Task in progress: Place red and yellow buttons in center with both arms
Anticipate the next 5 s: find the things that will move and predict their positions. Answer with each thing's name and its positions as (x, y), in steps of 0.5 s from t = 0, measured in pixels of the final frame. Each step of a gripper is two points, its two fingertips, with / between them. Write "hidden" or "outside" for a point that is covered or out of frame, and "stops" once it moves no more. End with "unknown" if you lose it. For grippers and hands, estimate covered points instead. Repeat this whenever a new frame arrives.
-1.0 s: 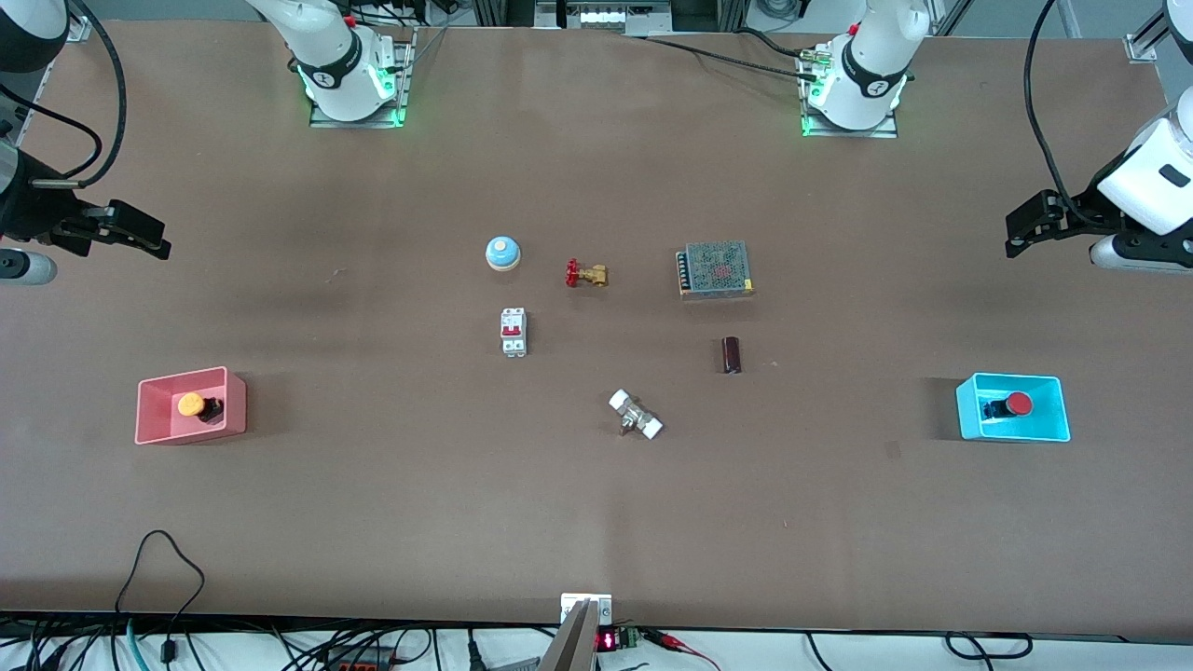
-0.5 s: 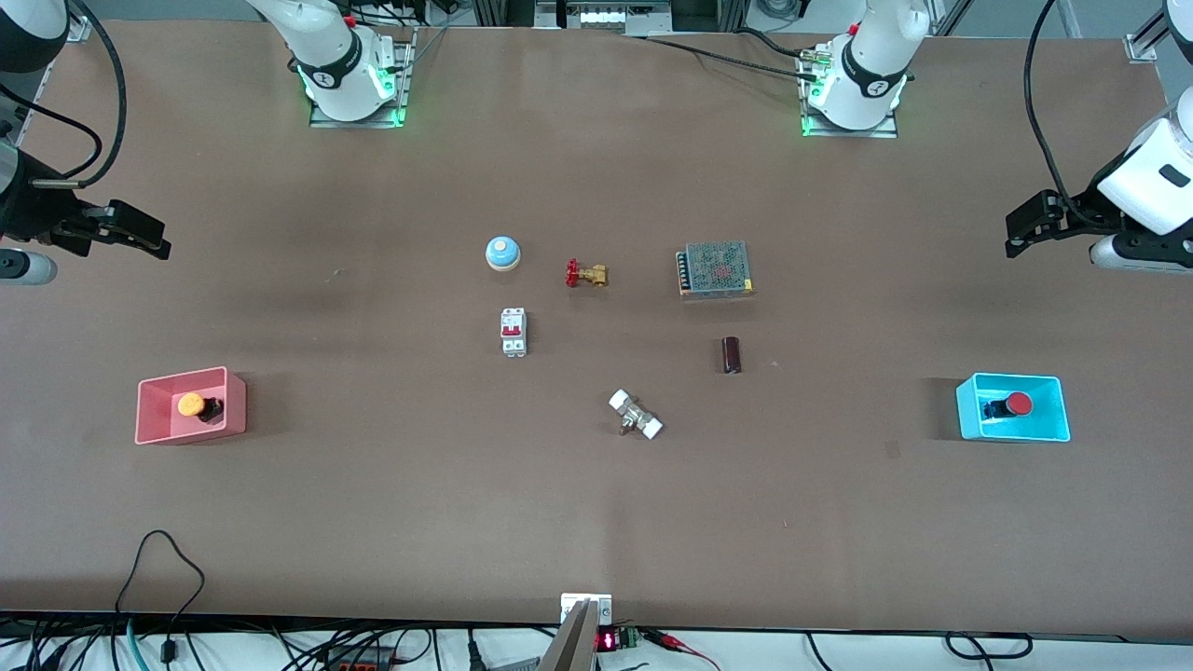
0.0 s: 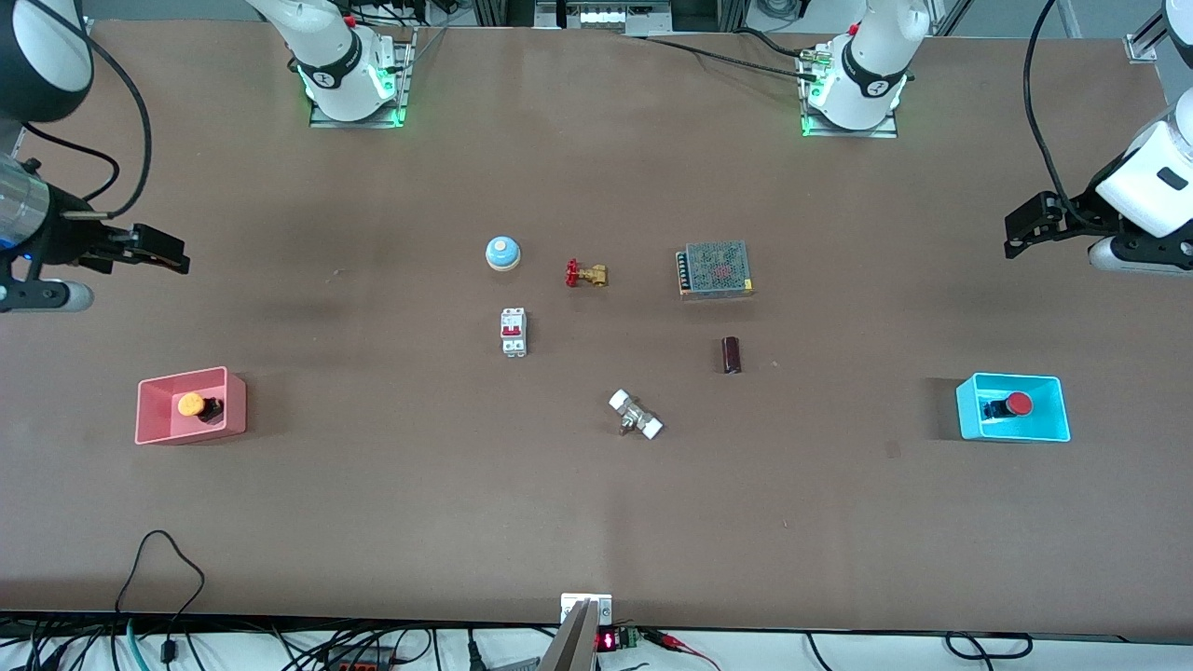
red push button: (1008, 404) (1008, 404) (1008, 404) (1008, 404) (1008, 404) (1013, 404) (1036, 404) hidden hidden hidden hidden
robot's left gripper: (1010, 252)/(1086, 258) (1017, 275)/(1092, 279) (1028, 358)/(1093, 355) (1002, 408)/(1057, 405) (990, 402)/(1040, 400) (1001, 407)/(1022, 406) (1020, 397)/(1043, 398) (880, 362)/(904, 362) (829, 348)/(850, 347) (822, 345)/(845, 343) (826, 354)/(880, 348)
robot's right gripper: (113, 267)/(183, 267) (116, 299)/(182, 295) (101, 367)/(164, 357) (108, 402)/(168, 393) (136, 407)/(193, 398) (153, 411)/(207, 401) (155, 415)/(209, 402) (162, 414)/(214, 402) (173, 414)/(211, 404) (180, 413)/(207, 406) (184, 413)/(205, 408)

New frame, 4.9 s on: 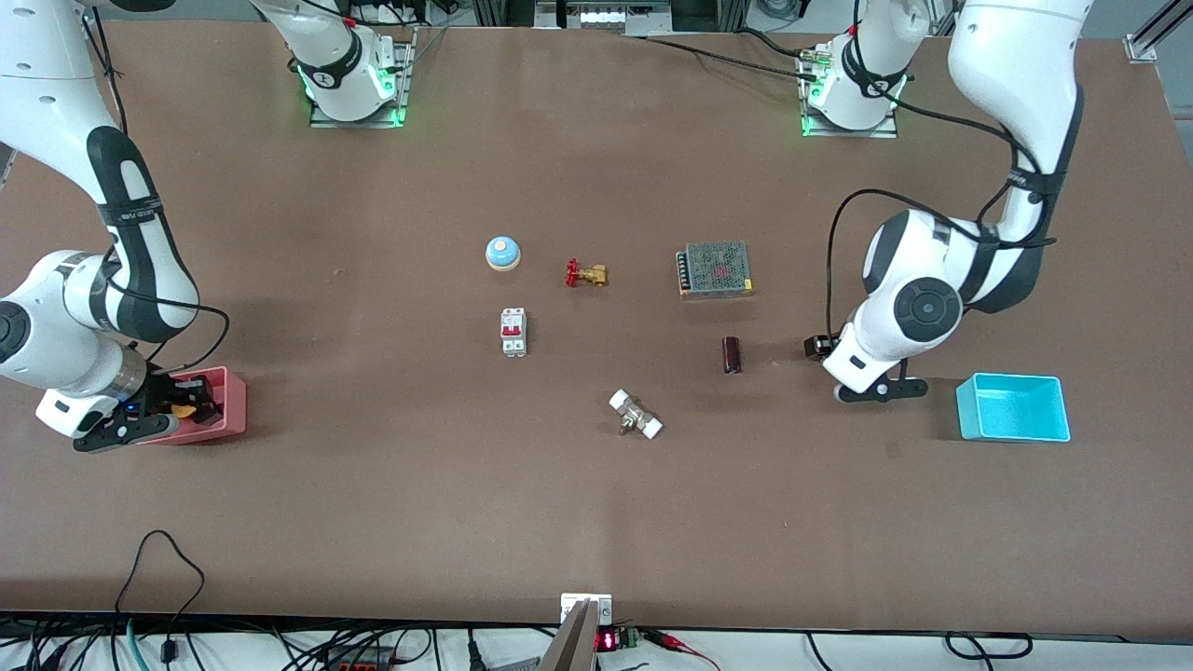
yellow push button: (196, 408) (194, 410) (160, 361) (307, 332) (388, 332) (409, 333) stops
robot's left gripper: (819, 351)/(869, 346) (897, 371)/(963, 371) (963, 275)/(1044, 283) (951, 252)/(1026, 258) (989, 265)/(1064, 265) stops
robot's right gripper: (183, 413)/(206, 407) (184, 416)/(205, 410) (154, 365)/(177, 359) (305, 333)/(328, 331) (379, 332)/(400, 331) (400, 334)/(419, 333) (404, 333)/(424, 332) (389, 337)/(434, 334) (318, 346)/(377, 343) (158, 317)/(224, 313) (95, 257)/(166, 255)

